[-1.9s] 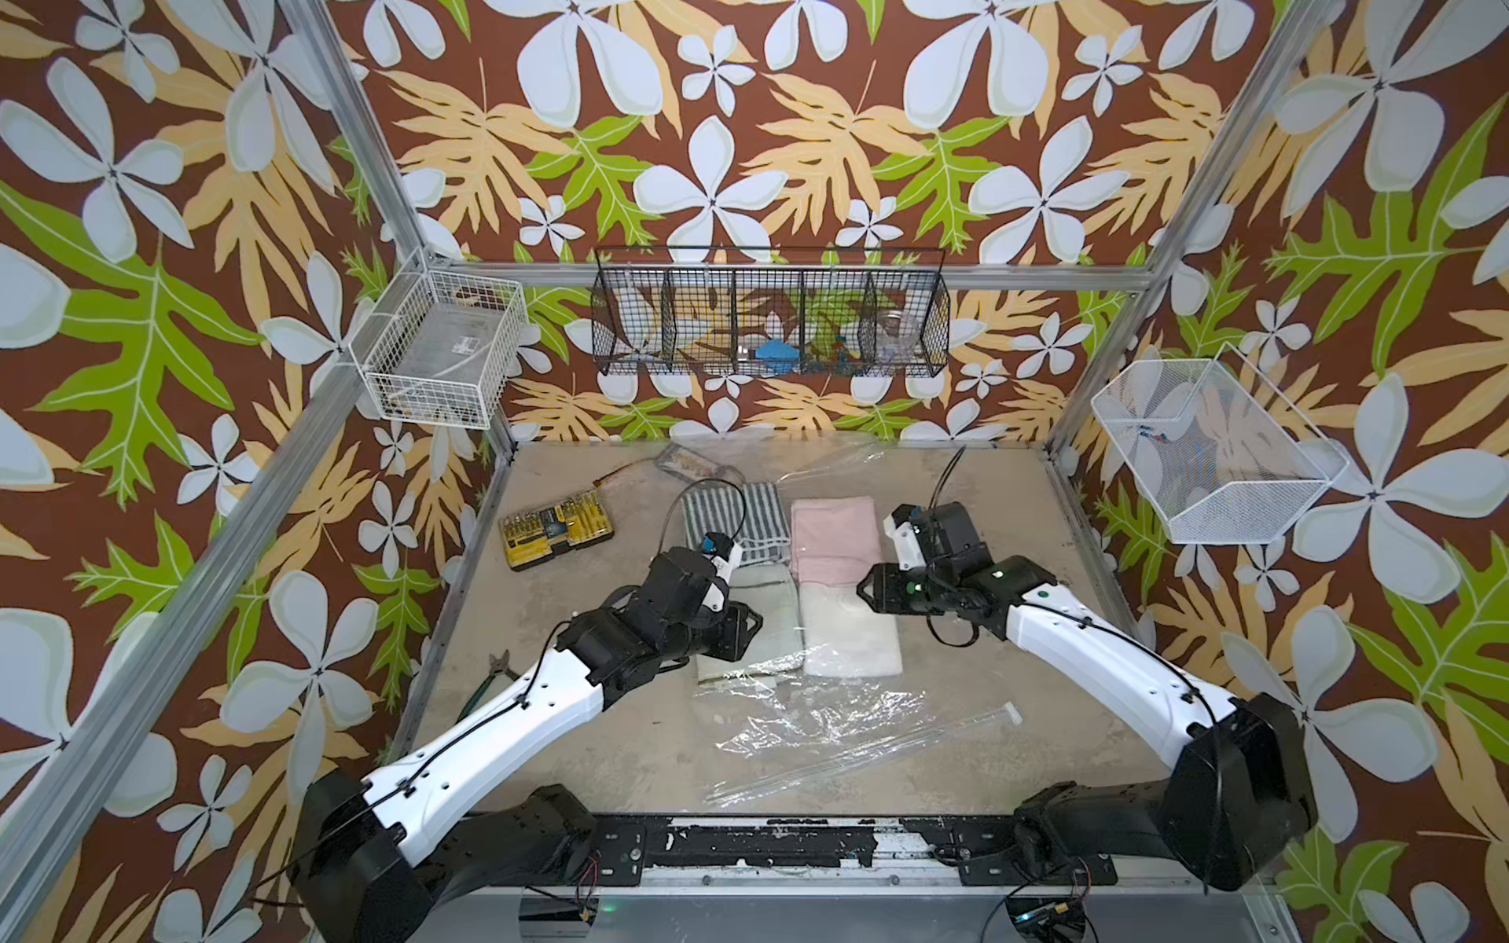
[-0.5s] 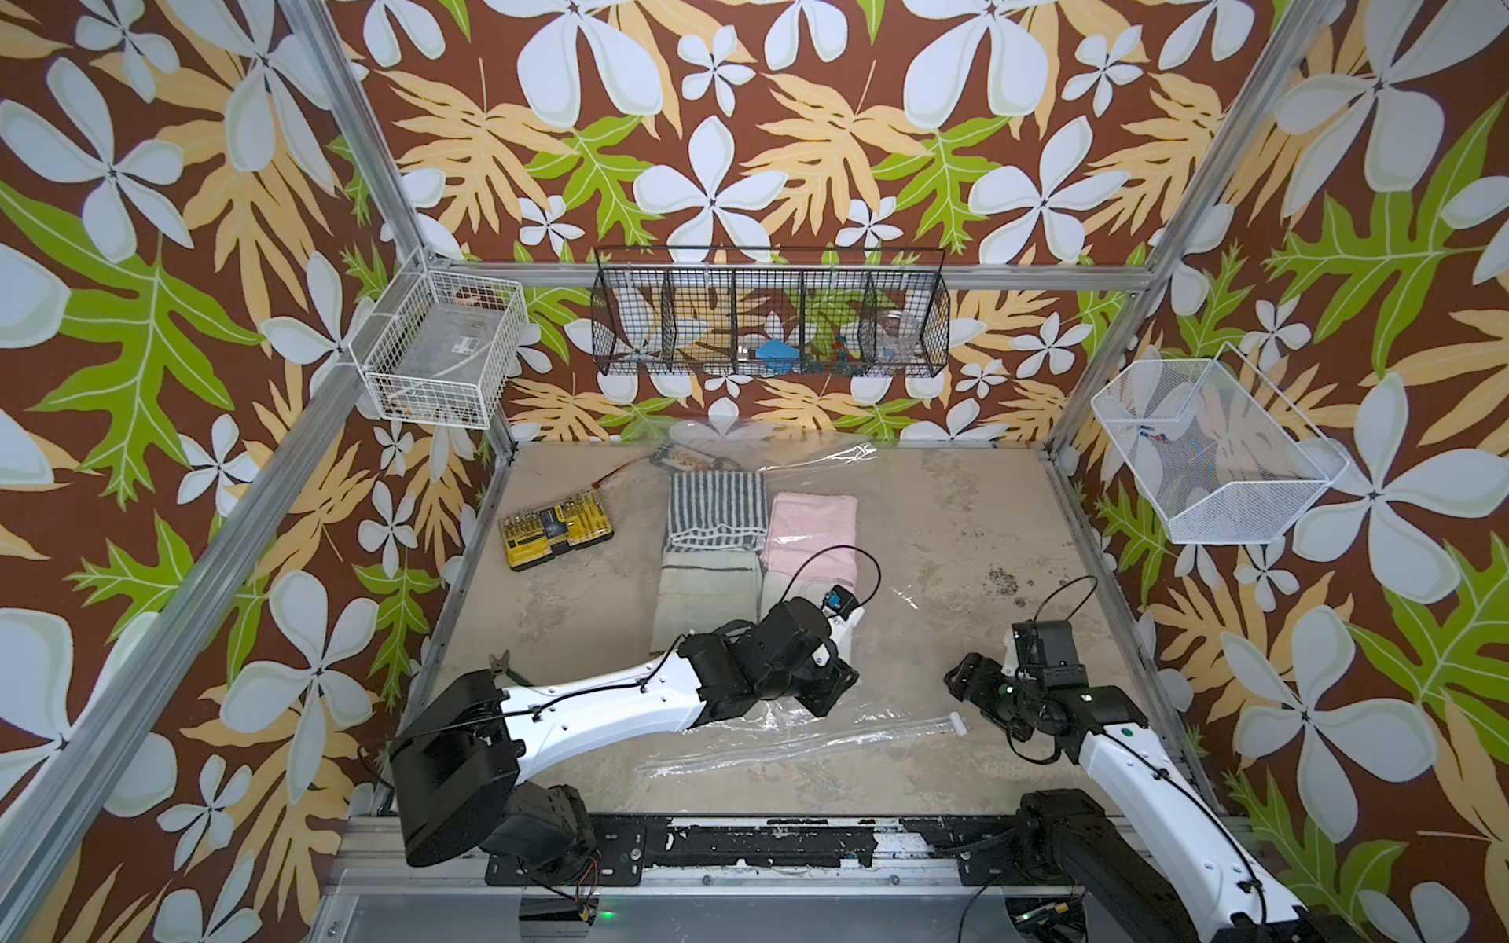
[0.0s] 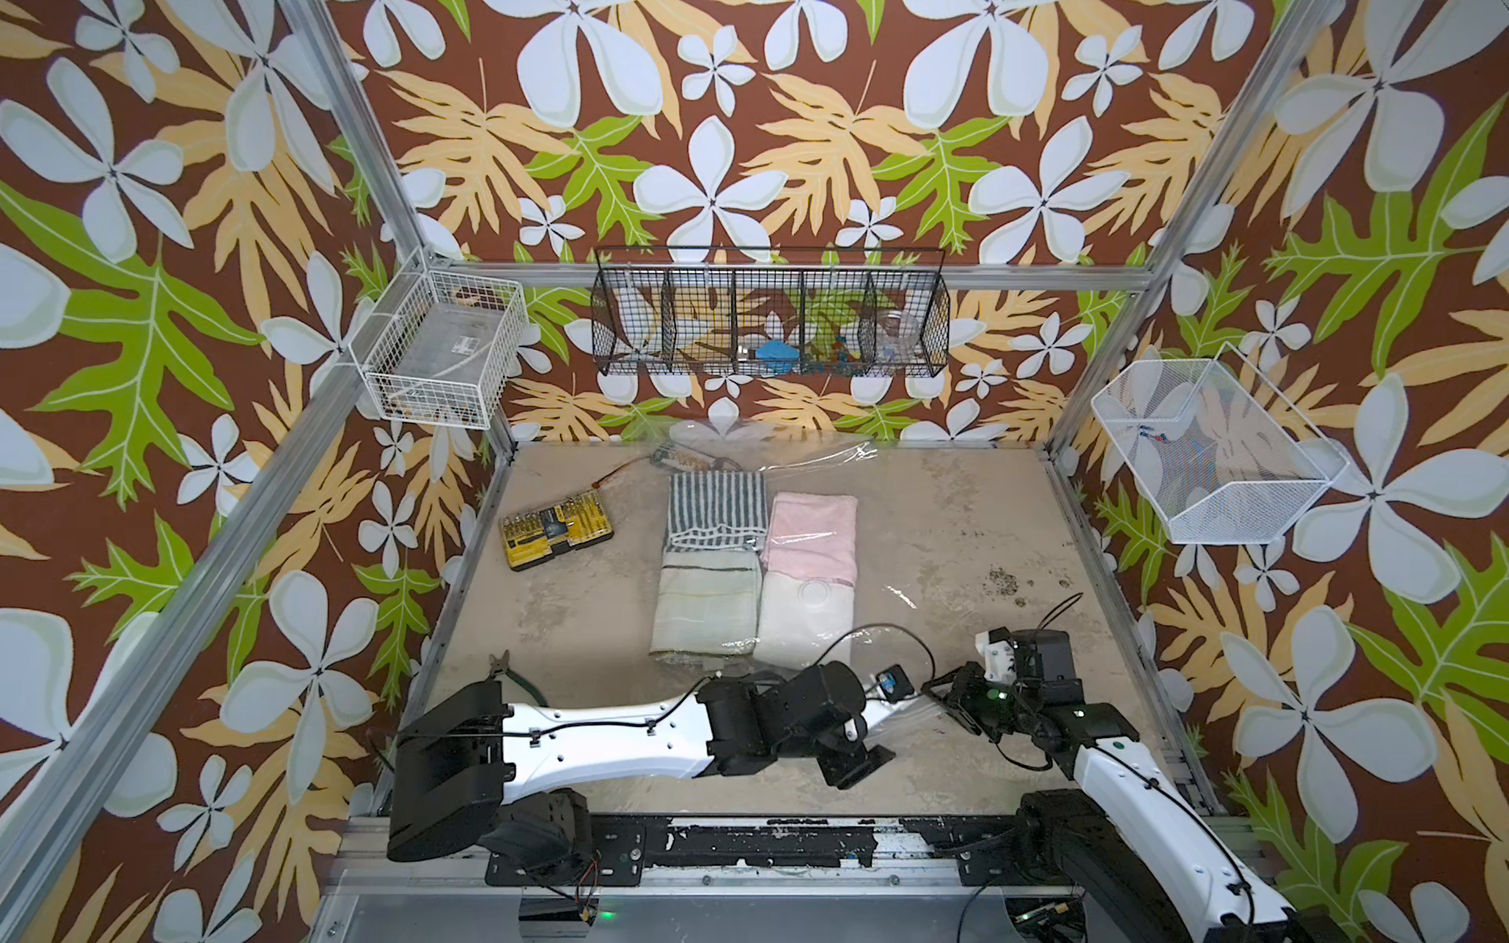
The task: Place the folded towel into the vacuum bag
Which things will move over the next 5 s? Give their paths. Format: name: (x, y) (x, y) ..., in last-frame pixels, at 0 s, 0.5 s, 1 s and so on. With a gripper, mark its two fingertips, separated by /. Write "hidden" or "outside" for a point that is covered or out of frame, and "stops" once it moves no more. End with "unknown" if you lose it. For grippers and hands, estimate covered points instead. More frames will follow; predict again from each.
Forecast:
robot's left gripper: (868, 710)/(891, 757) (875, 715)/(887, 763) (859, 694)/(869, 723) (867, 666)/(868, 669) (836, 636)/(836, 637) (831, 628)/(832, 630) (827, 633)/(828, 635) (821, 626)/(822, 628) (821, 632)/(822, 634) (821, 632)/(822, 633) (813, 611)/(824, 631)
robot's right gripper: (922, 687)/(930, 696) (916, 677)/(918, 680) (917, 664)/(919, 666) (921, 595)/(942, 610) (940, 580)/(976, 574) (936, 608)/(970, 587) (921, 625)/(949, 593) (926, 633)/(945, 604) (908, 619)/(923, 591) (899, 613)/(901, 607) (891, 612)/(892, 607)

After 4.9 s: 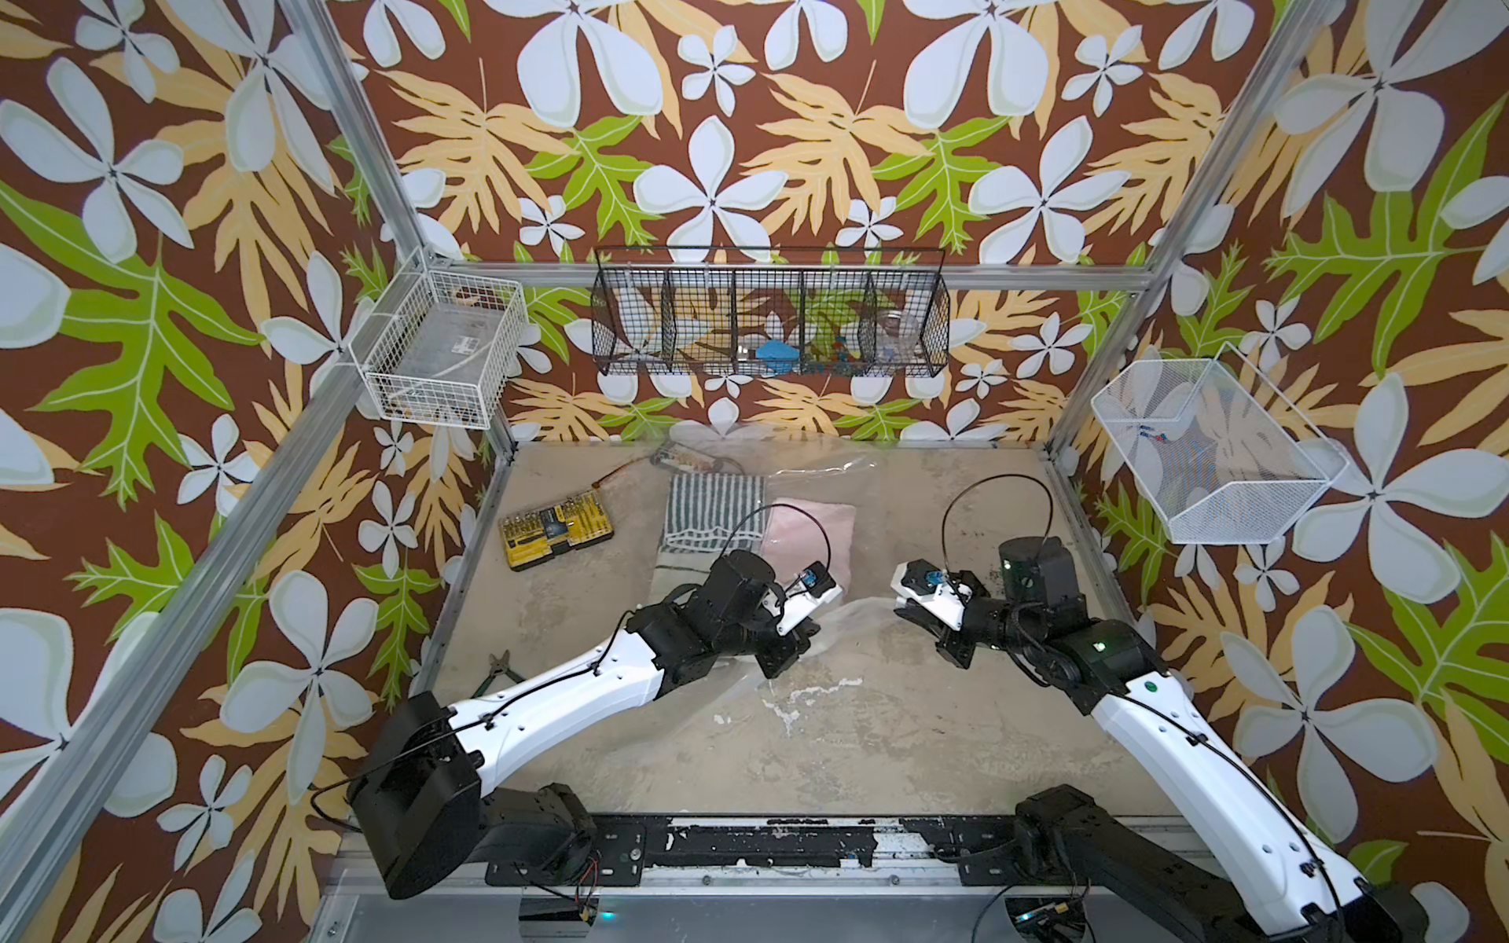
robot's left gripper: (816, 626)/(817, 629) (853, 597)/(865, 628) (874, 606)/(878, 623) (878, 618)/(879, 623) (871, 619)/(873, 624) (870, 618)/(871, 623) (869, 615)/(870, 620) (876, 615)/(877, 622) (868, 621)/(869, 627) (855, 626)/(856, 631) (834, 631)/(836, 636)
robot's right gripper: (895, 611)/(896, 606) (872, 616)/(873, 611) (867, 619)/(868, 614) (870, 630)/(871, 625) (864, 632)/(865, 624) (864, 632)/(867, 616) (866, 625)/(866, 624) (867, 626)/(867, 625) (878, 624)/(879, 623) (890, 622)/(890, 621) (900, 602)/(900, 601)

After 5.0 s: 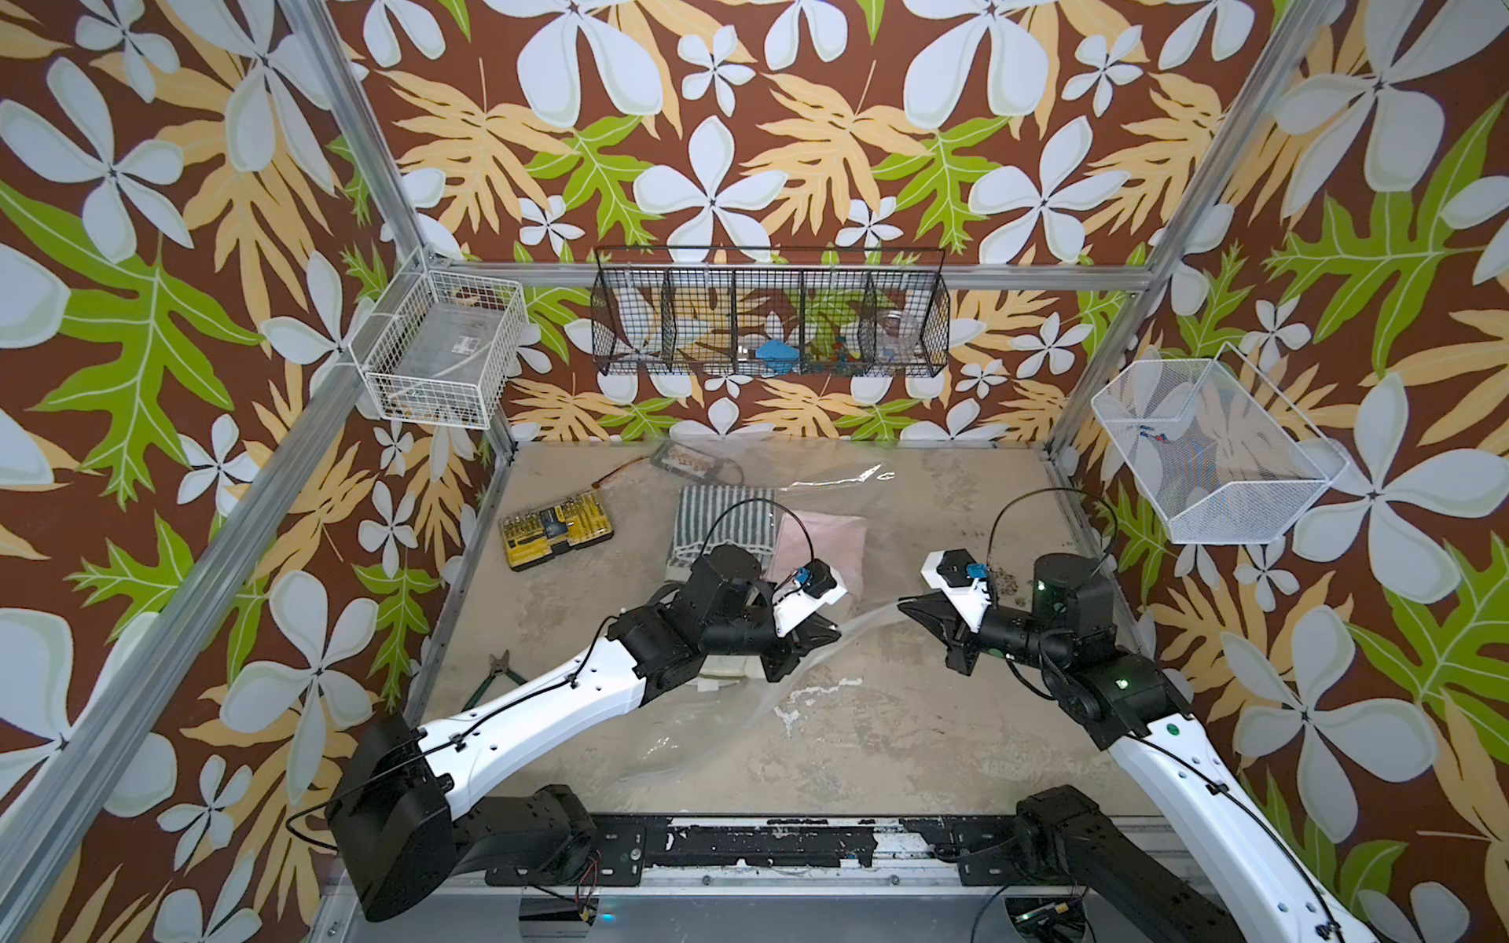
clear plastic vacuum bag: (762, 589) (769, 585) (776, 577) (785, 569) (798, 562) (810, 558) (820, 554) (829, 554) (831, 561) (845, 590) (853, 610)
striped folded towel: (721, 526) (724, 528) (727, 527) (730, 526) (735, 527) (743, 529) (751, 530) stops
pink folded towel: (818, 552) (820, 549) (823, 545) (827, 539) (835, 532) (844, 526) (851, 521) stops
pale green folded towel: (707, 625) (714, 625) (722, 622) (730, 620) (744, 620) (762, 620) (776, 618) (789, 616) (791, 617) stops
white folded towel: (802, 634) (814, 627) (822, 618) (832, 608) (848, 596) (864, 587) (876, 583) (885, 583) (888, 591) (890, 608) (888, 618)
robot's left gripper: (834, 631)/(836, 636) (817, 636)/(819, 640) (807, 640)/(809, 644) (800, 633)/(802, 637) (789, 647)/(792, 651) (786, 661)/(789, 665) (782, 665)/(785, 669) (781, 665)/(784, 669) (784, 670)/(786, 674) (796, 703)/(802, 713) (810, 653)/(828, 670)
robot's right gripper: (900, 602)/(900, 601) (910, 574)/(911, 573) (915, 544)/(916, 543) (929, 514)/(931, 514) (958, 490)/(960, 490) (973, 482)/(974, 481) (988, 465)/(989, 465) (1003, 452)/(1004, 452) (1004, 452)/(1005, 452) (1011, 421)/(1027, 420) (883, 604)/(894, 605)

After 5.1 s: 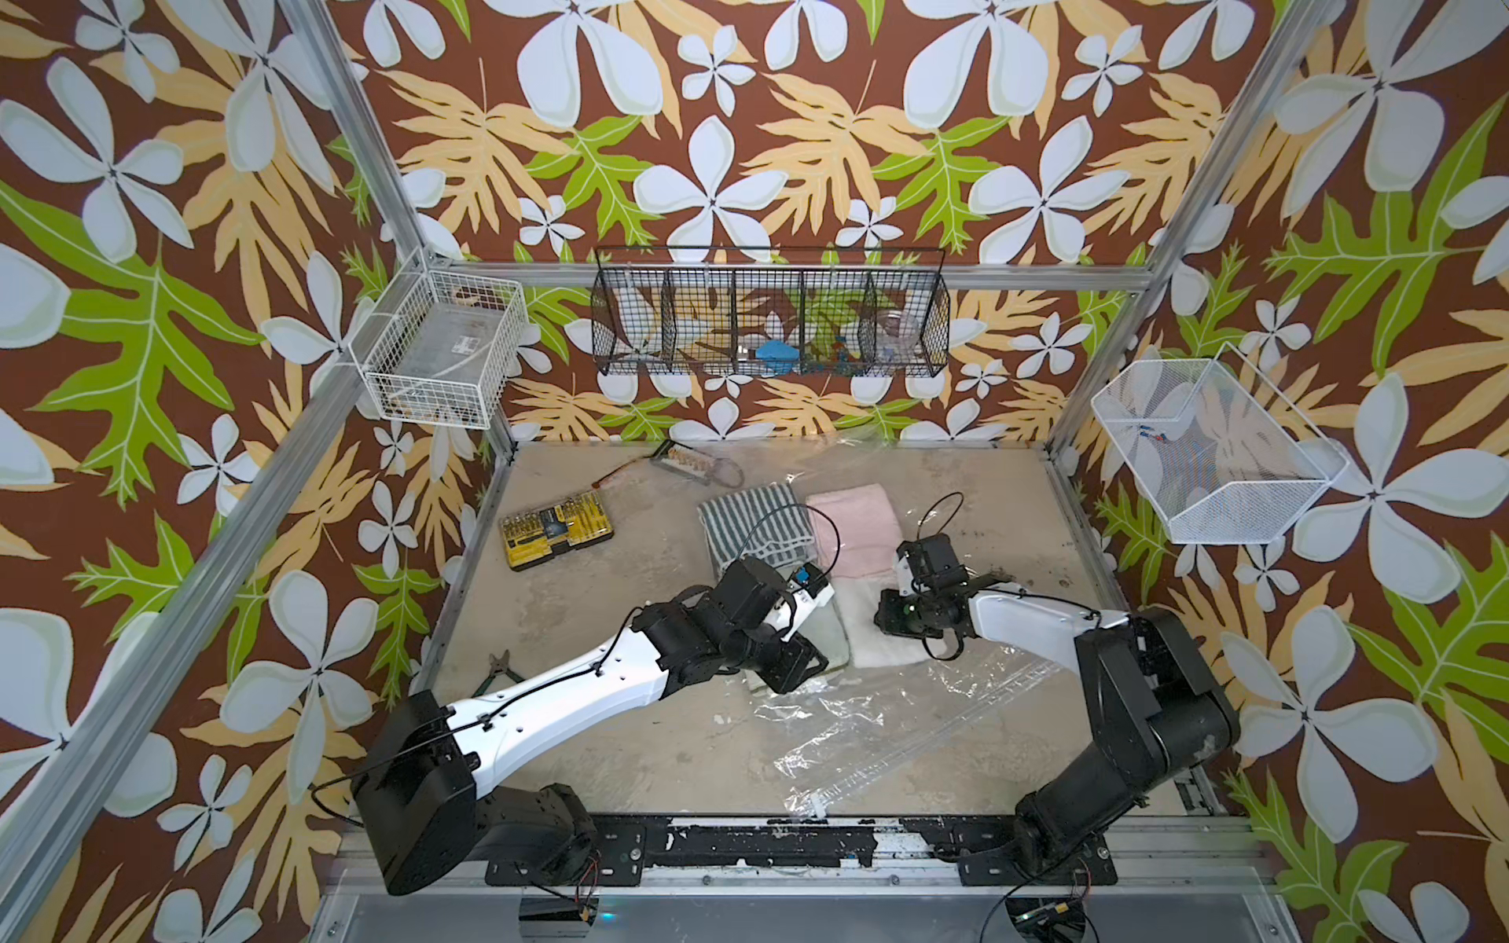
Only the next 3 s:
clear plastic vacuum bag: (853, 611) (783, 599) stops
striped folded towel: (757, 530) (710, 502) stops
pink folded towel: (856, 530) (806, 523) stops
pale green folded towel: (795, 627) (710, 596) stops
white folded towel: (887, 618) (809, 606) stops
robot's left gripper: (807, 648)/(825, 665) (768, 618)/(789, 631) (670, 567)/(713, 576) (531, 596)/(589, 566) (540, 592)/(599, 573) (554, 586)/(613, 571) (552, 585)/(612, 571)
robot's right gripper: (873, 621)/(884, 623) (802, 602)/(808, 607) (883, 562)/(922, 562) (997, 581)/(1042, 594) (960, 580)/(1018, 582) stops

